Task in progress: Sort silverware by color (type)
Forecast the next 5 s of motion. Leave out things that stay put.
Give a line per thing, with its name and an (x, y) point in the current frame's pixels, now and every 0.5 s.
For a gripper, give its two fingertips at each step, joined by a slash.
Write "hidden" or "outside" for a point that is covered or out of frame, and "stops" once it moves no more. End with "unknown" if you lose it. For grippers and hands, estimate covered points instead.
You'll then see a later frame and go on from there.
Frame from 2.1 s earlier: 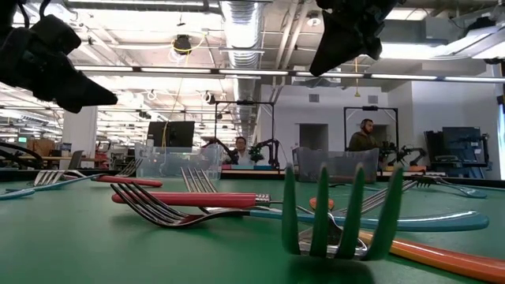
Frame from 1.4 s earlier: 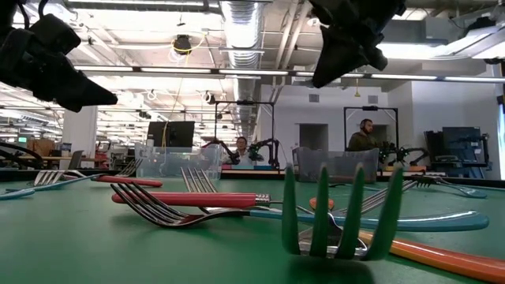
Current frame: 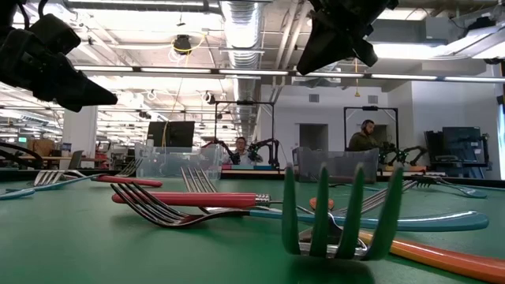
robot's left gripper: (115, 103)/(111, 100) (115, 103)/(111, 100) (115, 103)/(111, 100) (115, 103)/(111, 100) (115, 103)/(111, 100) (115, 103)/(111, 100) (115, 103)/(111, 100) (115, 103)/(111, 100) (115, 103)/(110, 100) (119, 91)/(116, 87) (125, 83)/(125, 75)
robot's right gripper: (298, 71)/(301, 74) (298, 70)/(301, 74) (299, 68)/(302, 71) (300, 66)/(303, 69) (361, 110)/(364, 110) (362, 108)/(365, 108) (306, 123)/(309, 123) (330, 95)/(332, 96) (366, 108)/(369, 108) (393, 102)/(395, 101) (376, 133)/(378, 134)

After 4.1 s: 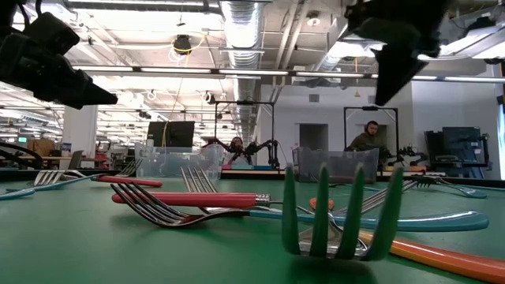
robot's left gripper: (115, 103)/(110, 100) (121, 82)/(119, 75) (125, 84)/(126, 77) (125, 93)/(125, 86) (125, 97)/(125, 91) (127, 94)/(127, 89) (131, 89)/(133, 83) (127, 101)/(131, 97) (128, 108)/(130, 104) stops
robot's right gripper: (376, 107)/(379, 106) (395, 103)/(398, 102) (369, 128)/(371, 130) (372, 121)/(374, 122) (392, 132)/(392, 133) (413, 149)/(414, 148) (371, 158)/(378, 154) (355, 141)/(362, 141) (326, 152)/(334, 152) (350, 190)/(357, 186) (348, 191)/(348, 191)

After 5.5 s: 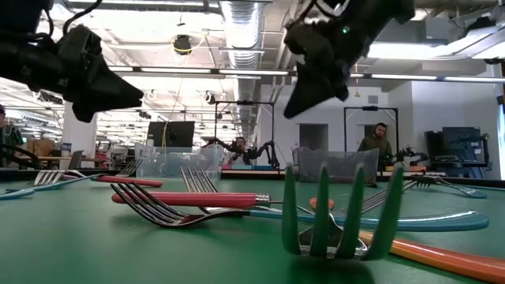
blue-handled fork: (368, 185) (368, 185) (364, 184) (327, 156) (281, 111) (282, 100) (267, 97) (202, 117) (165, 135) (173, 163) (175, 172)
robot's left gripper: (142, 105)/(143, 98) (145, 123)/(149, 116) (145, 124)/(149, 118) (160, 99)/(161, 89) (207, 82)/(213, 70) (247, 61)/(255, 49) (252, 72)/(252, 71) (176, 86)/(176, 86) (158, 120)/(162, 119) (174, 115)/(182, 107) (181, 81)/(182, 72)
robot's right gripper: (286, 117)/(286, 117) (357, 157)/(370, 154) (370, 195)/(382, 193) (306, 159)/(307, 159) (263, 91)/(264, 91) (273, 86)/(273, 86) (270, 84)/(272, 84) (280, 95)/(289, 98) (276, 93)/(287, 99) (276, 99)/(286, 107) (354, 131)/(360, 132)

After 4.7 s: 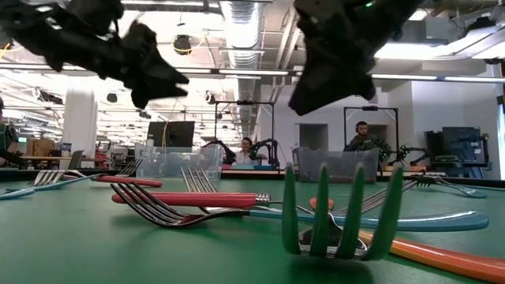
red-handled fork: (115, 179) (115, 179) (115, 179) (115, 179) (115, 179) (115, 179) (111, 179) (104, 180) (104, 180) (102, 180) (128, 145)
blue-handled fork: (80, 179) (80, 179) (80, 179) (80, 179) (80, 179) (80, 179) (76, 180) (73, 181) (70, 181) (67, 181) (61, 176)
robot's left gripper: (188, 93)/(189, 83) (180, 82)/(181, 72) (148, 140)/(151, 134) (143, 146)/(147, 140) (141, 150)/(140, 143) (130, 170)/(128, 166) (125, 179)/(119, 179) (123, 173)/(117, 173) (133, 166)/(123, 166) (110, 193)/(96, 198) (134, 164)/(132, 165)
robot's right gripper: (291, 108)/(299, 115) (362, 137)/(367, 137) (355, 134)/(359, 135) (381, 121)/(384, 121) (367, 66)/(370, 68) (381, 66)/(385, 68) (377, 69)/(381, 70) (377, 68)/(381, 69) (386, 78)/(389, 78) (382, 77)/(384, 77) (354, 63)/(358, 65)

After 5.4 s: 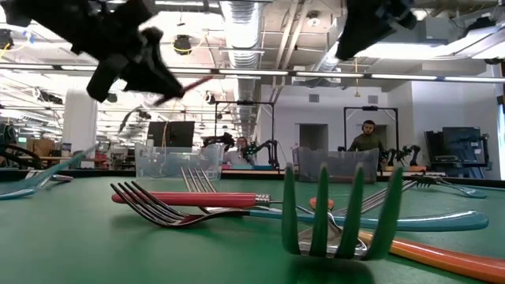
red-handled fork: (164, 99) (199, 84) (234, 69) (235, 50) (258, 74) (298, 105) (324, 123) (329, 147) (334, 170) (335, 175) (335, 175)
blue-handled fork: (54, 170) (73, 177) (93, 184) stops
robot's left gripper: (185, 93)/(184, 95) (205, 100)/(202, 105) (237, 66)/(234, 73) (238, 47)/(236, 55) (243, 53)/(240, 60) (228, 95)/(227, 102) (184, 126)/(184, 128) (149, 119)/(149, 118) (145, 139)/(146, 138) (113, 168)/(113, 162) (98, 183)/(97, 180)
robot's right gripper: (335, 58)/(340, 59) (270, 48)/(282, 59) (218, 40)/(228, 61) (207, 28)/(214, 50) (207, 62)/(209, 67) (292, 105)/(293, 104) (310, 131)/(310, 130) (322, 145)/(322, 144) (322, 148)/(327, 148) (297, 85)/(298, 91) (320, 50)/(320, 57)

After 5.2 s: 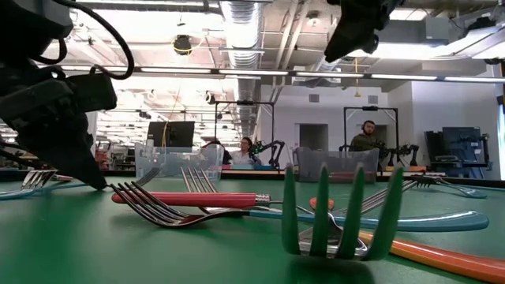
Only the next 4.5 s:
blue-handled fork: (90, 184) (92, 184) (155, 83) (165, 28) (158, 9) (163, 9) (165, 11) (165, 12) (169, 22) (222, 48)
robot's left gripper: (100, 195)/(99, 194) (113, 188)/(113, 188) (181, 74)/(181, 74) outside outside outside outside outside outside outside
robot's right gripper: (325, 55)/(326, 62) (301, 70)/(306, 75) (231, 41)/(237, 51) (193, 12)/(198, 23) outside outside/(187, 6) outside outside outside (225, 37)/(225, 37)

